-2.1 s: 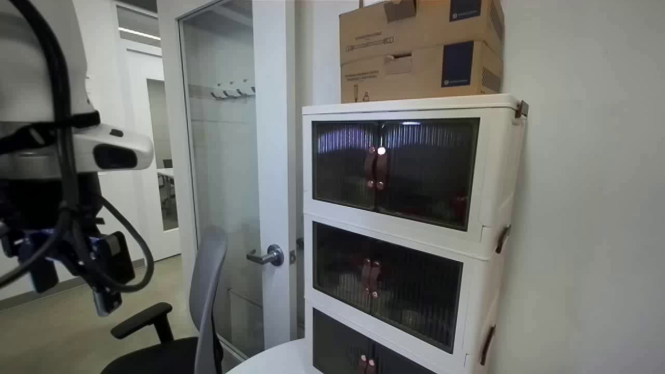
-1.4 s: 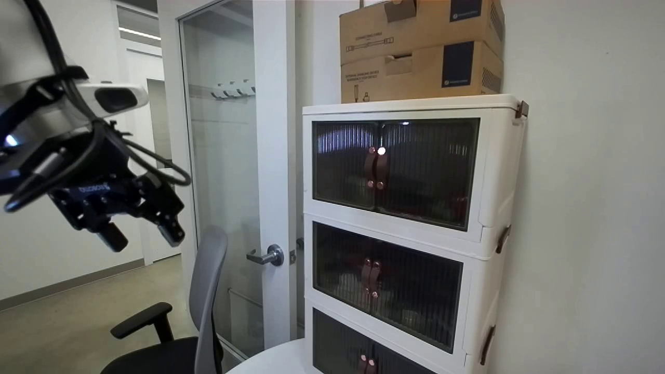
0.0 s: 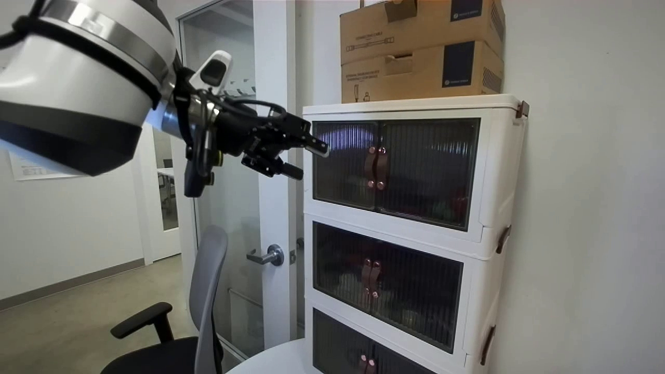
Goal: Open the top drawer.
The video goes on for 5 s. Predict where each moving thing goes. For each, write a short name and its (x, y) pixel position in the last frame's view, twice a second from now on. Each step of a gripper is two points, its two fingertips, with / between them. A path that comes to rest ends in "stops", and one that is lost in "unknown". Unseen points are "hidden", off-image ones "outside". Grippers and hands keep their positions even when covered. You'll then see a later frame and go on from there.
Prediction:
gripper: (327, 153)/(303, 175) (352, 202)/(335, 209) (366, 201)/(356, 199) (365, 194)/(359, 183) (362, 194)/(357, 177) (364, 200)/(359, 180) (372, 218)/(370, 191) (370, 207)/(367, 181) (365, 193)/(360, 171) (375, 180)/(369, 161) (380, 182)/(375, 166)

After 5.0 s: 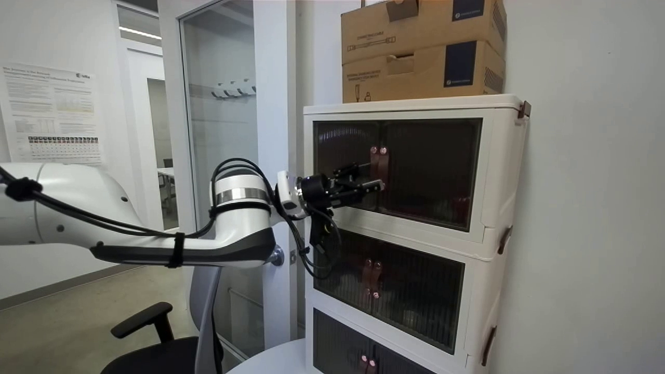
dark ribbed cabinet door with brown handle: (346, 163) (343, 164) (332, 166) (322, 167) (312, 168) (304, 167) (308, 168) (304, 167) (299, 166) stops
gripper: (380, 182)/(375, 166) (371, 182)/(368, 170) (345, 187)/(342, 174) (334, 199)/(324, 178) (316, 208)/(304, 183) (298, 211)/(284, 183) (286, 216)/(273, 185) (304, 225)/(289, 197) (347, 203)/(328, 183) (343, 211)/(324, 191) (326, 216)/(302, 194)

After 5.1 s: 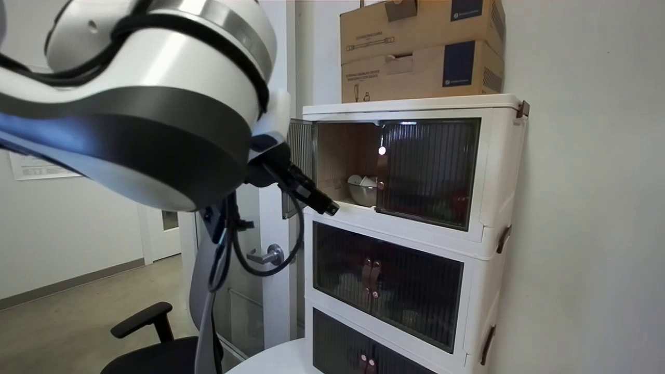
gripper: (331, 214)/(304, 192) (346, 204)/(311, 177) (271, 205)/(240, 176) (284, 220)/(254, 192) (288, 254)/(258, 227) (338, 237)/(302, 223) (361, 199)/(326, 199) (365, 191)/(332, 192) (376, 181)/(342, 182) (376, 177)/(341, 177) (380, 184)/(346, 184)

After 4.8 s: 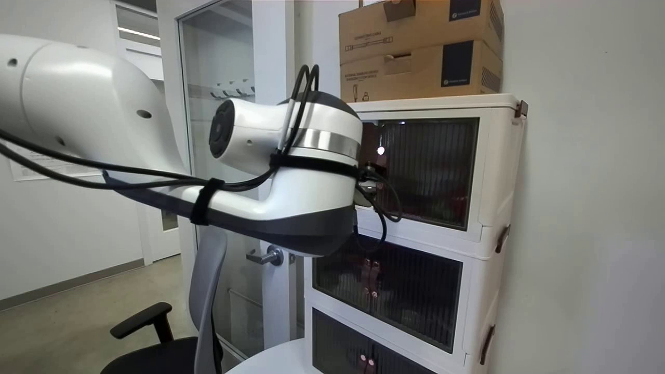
gripper: (378, 183)/(344, 183) (383, 177)/(351, 179) (380, 173)/(366, 175) (377, 174)/(376, 174) (394, 172)/(375, 173) (379, 174)/(378, 174) (379, 176)/(379, 176) (395, 220)/(394, 220) (410, 271)/(403, 267) (403, 246)/(372, 233) (370, 210)/(334, 204)

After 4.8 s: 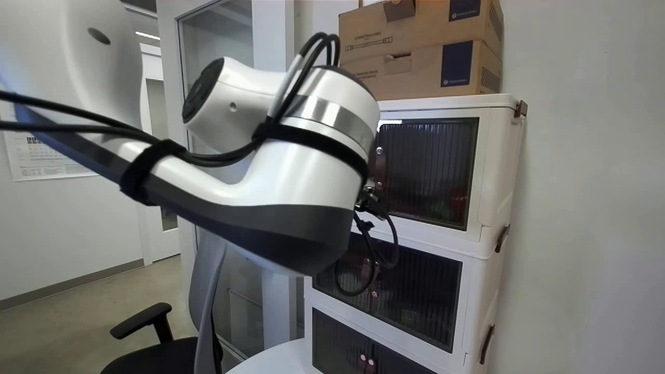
dark ribbed cabinet door with brown handle: (424, 171) (424, 171) (424, 171) (424, 171) (426, 171) (425, 171) (423, 174) (429, 178) (444, 182) stops
gripper: (380, 219)/(342, 210) (367, 209)/(333, 207) (375, 199)/(343, 198) (387, 171)/(355, 172) (386, 176)/(372, 176) (377, 177)/(370, 177) (372, 183)/(364, 182) (381, 199)/(371, 195) (447, 288)/(437, 278) (371, 323)/(348, 283) (293, 304)/(275, 258)

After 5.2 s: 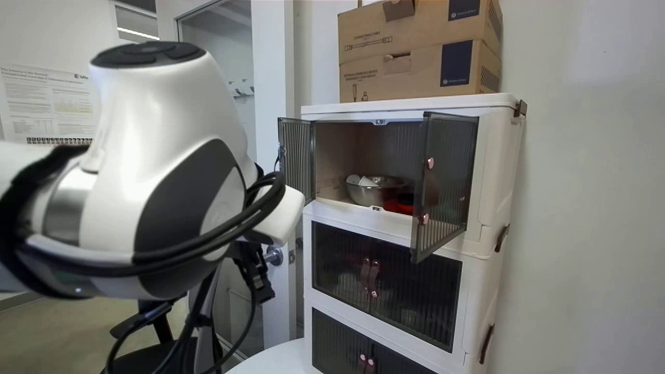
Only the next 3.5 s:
gripper: (271, 295)/(253, 252) (219, 249)/(201, 206) (192, 226)/(174, 181) (153, 226)/(144, 178) (159, 194)/(161, 161) (178, 197)/(185, 174) (197, 192)/(213, 181) (191, 189)/(213, 185)

